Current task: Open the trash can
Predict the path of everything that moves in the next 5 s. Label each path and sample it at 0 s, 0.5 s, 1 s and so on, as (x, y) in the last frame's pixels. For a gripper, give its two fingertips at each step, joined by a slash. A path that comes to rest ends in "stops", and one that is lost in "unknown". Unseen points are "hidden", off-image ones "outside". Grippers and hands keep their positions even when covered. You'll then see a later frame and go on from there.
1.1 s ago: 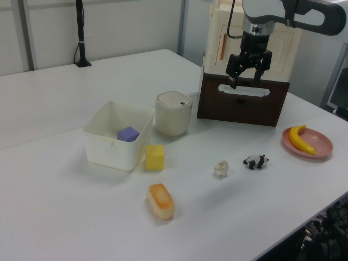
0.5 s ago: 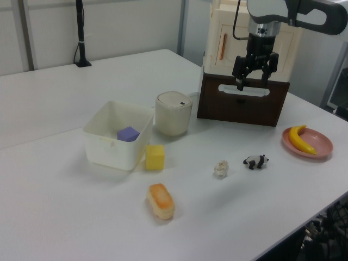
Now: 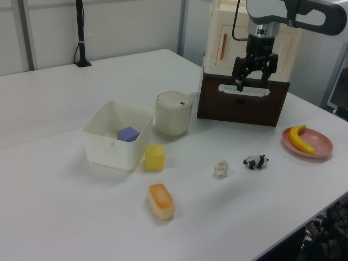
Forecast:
gripper: (262, 86)/(241, 90) (254, 92)/(242, 94) (243, 94)/(243, 94) (212, 83)/(212, 83) (185, 91)/(185, 91) (177, 102)/(177, 102) (179, 90)/(179, 90) (205, 81)/(205, 81) (226, 86)/(226, 86) (236, 91)/(234, 92) (246, 86)/(228, 90)

